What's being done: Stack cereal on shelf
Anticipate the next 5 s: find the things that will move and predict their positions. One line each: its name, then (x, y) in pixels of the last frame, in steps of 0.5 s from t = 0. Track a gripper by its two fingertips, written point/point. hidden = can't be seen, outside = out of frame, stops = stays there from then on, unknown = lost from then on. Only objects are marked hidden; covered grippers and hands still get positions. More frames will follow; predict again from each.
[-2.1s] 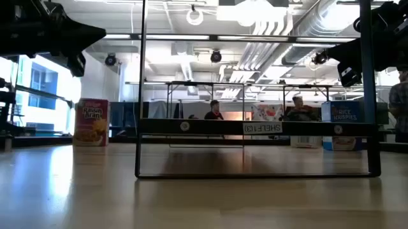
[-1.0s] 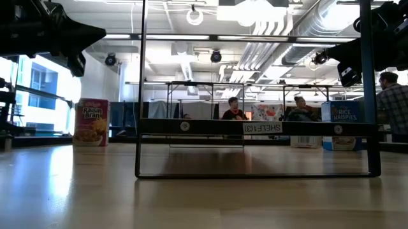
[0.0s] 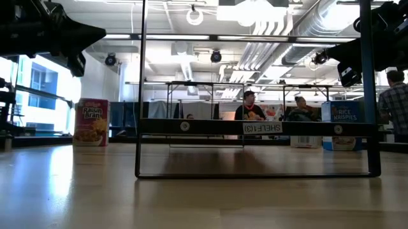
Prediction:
robot's left gripper: (106, 34)/(106, 34) (106, 34)/(106, 34) (106, 34)/(106, 34) (106, 34)/(106, 34) (102, 9)/(102, 9) (114, 30)/(116, 13) (104, 65)/(116, 61) (101, 90)/(105, 88) (100, 100)/(101, 98) (101, 102)/(102, 100) (98, 100)/(98, 97)

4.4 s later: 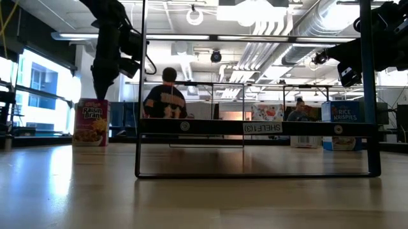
robot's left gripper: (100, 103)/(101, 101) (100, 99)/(100, 96) (95, 102)/(94, 100) (95, 102)/(93, 101) (95, 101)/(93, 101) (95, 101)/(93, 100) (92, 103)/(90, 103) (93, 98)/(91, 97) (90, 102)/(88, 102) (90, 105)/(88, 104) (90, 105)/(88, 104)

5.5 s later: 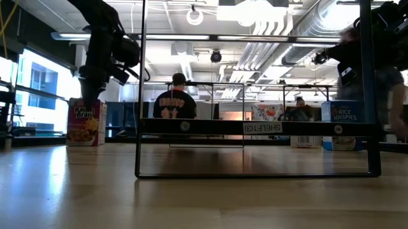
purple Raisin Bran cereal box: (84, 122) (84, 122) (89, 110) (110, 88) (162, 66) (184, 91) (183, 97) (186, 99) stops
robot's left gripper: (90, 109)/(89, 109) (90, 109)/(88, 109) (88, 108)/(87, 108) (102, 71)/(103, 67) (159, 41)/(152, 40) (185, 73)/(175, 76) (186, 82)/(174, 85) (192, 81)/(178, 86) (191, 76)/(177, 82) (196, 42)/(189, 45) (193, 20)/(194, 18)

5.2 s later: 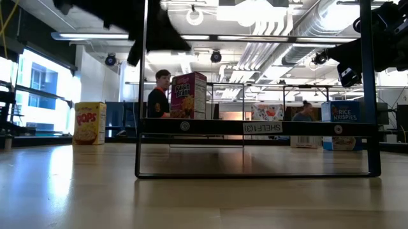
robot's left gripper: (191, 51)/(192, 50) (171, 108)/(171, 108) (178, 114)/(178, 114) (176, 118)/(176, 118) (177, 89)/(177, 89) (197, 107)/(197, 107) (193, 112)/(193, 112) (193, 108)/(193, 108) (114, 26)/(113, 22) outside outside

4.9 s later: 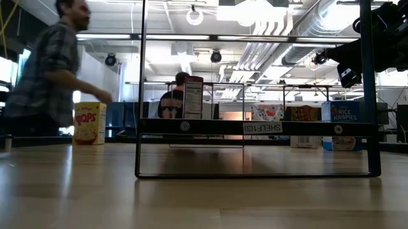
purple Raisin Bran cereal box: hidden hidden hidden hidden hidden hidden (177, 27) (200, 49) (228, 78) (220, 80) (213, 83)
robot's left gripper: outside outside outside outside outside outside (159, 10)/outside (204, 66)/(214, 57) (219, 72)/(231, 63) (198, 58)/(210, 49) (195, 68)/(207, 61)
robot's right gripper: (327, 52)/(327, 52) (327, 52)/(327, 52) (327, 52)/(327, 52) (327, 52)/(327, 52) (327, 52)/(327, 52) (327, 52)/(327, 52) (327, 52)/(327, 52) (327, 52)/(327, 52) (327, 52)/(327, 52) (327, 52)/(327, 52) (321, 24)/(321, 24)

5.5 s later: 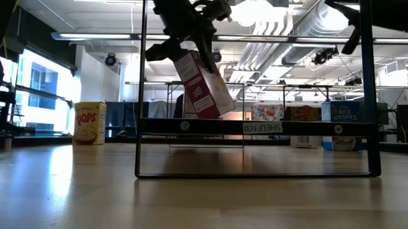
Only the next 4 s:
purple Raisin Bran cereal box: (205, 86) (212, 89) (218, 92) (222, 94) stops
robot's left gripper: (197, 79)/(210, 72) (202, 78)/(218, 69) (211, 74)/(228, 62) (208, 60)/(224, 47) (196, 15)/(208, 1) outside outside stops
robot's right gripper: outside outside outside outside outside outside/(245, 0) (233, 31)/(220, 46) (236, 68)/(217, 73) (239, 79)/(217, 83)

